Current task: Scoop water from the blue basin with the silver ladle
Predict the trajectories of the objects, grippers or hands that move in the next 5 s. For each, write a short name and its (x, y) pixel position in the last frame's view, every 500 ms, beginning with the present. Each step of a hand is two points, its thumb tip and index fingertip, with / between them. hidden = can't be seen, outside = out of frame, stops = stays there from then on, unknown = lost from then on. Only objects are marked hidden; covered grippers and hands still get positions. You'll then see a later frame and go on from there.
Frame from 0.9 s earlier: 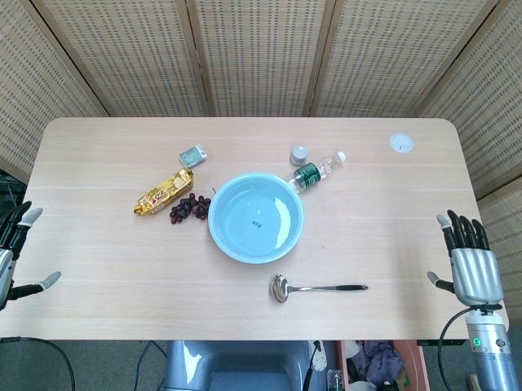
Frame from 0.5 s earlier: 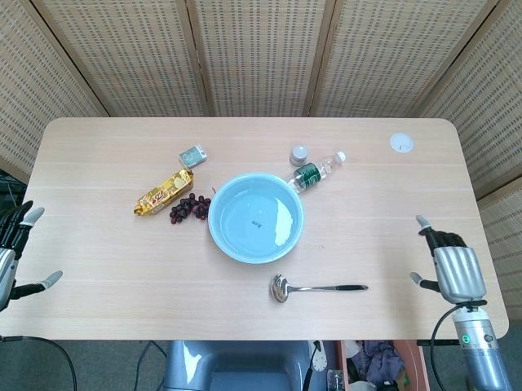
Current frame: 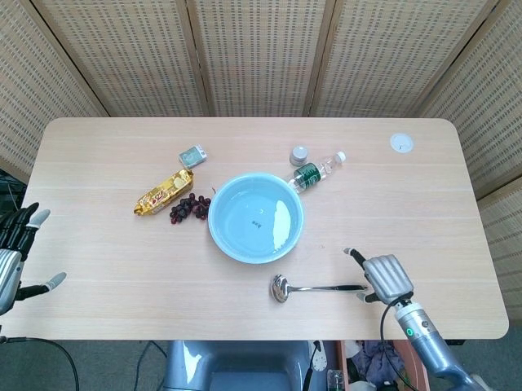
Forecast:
silver ladle with black handle: (315, 288) (315, 288) (315, 288) (315, 288) (315, 288) (315, 288) (319, 288) (326, 286) (334, 284) (337, 266) (326, 229)
left robot hand: (65, 274)/(49, 210) (67, 275)/(52, 212) (69, 274)/(54, 211) (71, 274)/(58, 212) (72, 275)/(60, 212) (72, 275)/(61, 213) (74, 275)/(62, 214) (75, 276)/(65, 214) (77, 277)/(68, 215) (77, 276)/(69, 214) (81, 275)/(74, 213)
right robot hand: (358, 295)/(345, 250) (342, 299)/(334, 275) (342, 295)/(336, 275) (345, 294)/(339, 278) (342, 293)/(338, 279) (341, 293)/(337, 281) (344, 291)/(341, 280) (350, 286)/(347, 277) (357, 282)/(356, 274) (362, 262)/(361, 254) (349, 225)/(346, 216)

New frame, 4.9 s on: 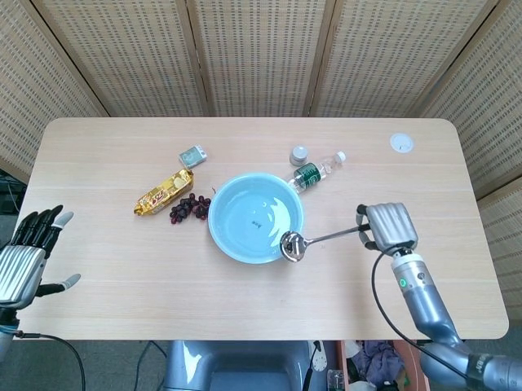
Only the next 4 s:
silver ladle with black handle: (334, 236) (292, 201) (291, 191) (288, 194) (285, 199) (282, 208) (280, 213) (282, 210) (285, 204)
right robot hand: (360, 232)/(359, 223) (302, 195)/(297, 187) (298, 189)/(294, 179) (295, 190)/(293, 180) (292, 194)/(290, 185) (288, 204)/(286, 194) (289, 209)/(286, 198) (293, 205)/(290, 194) (298, 198)/(293, 187)

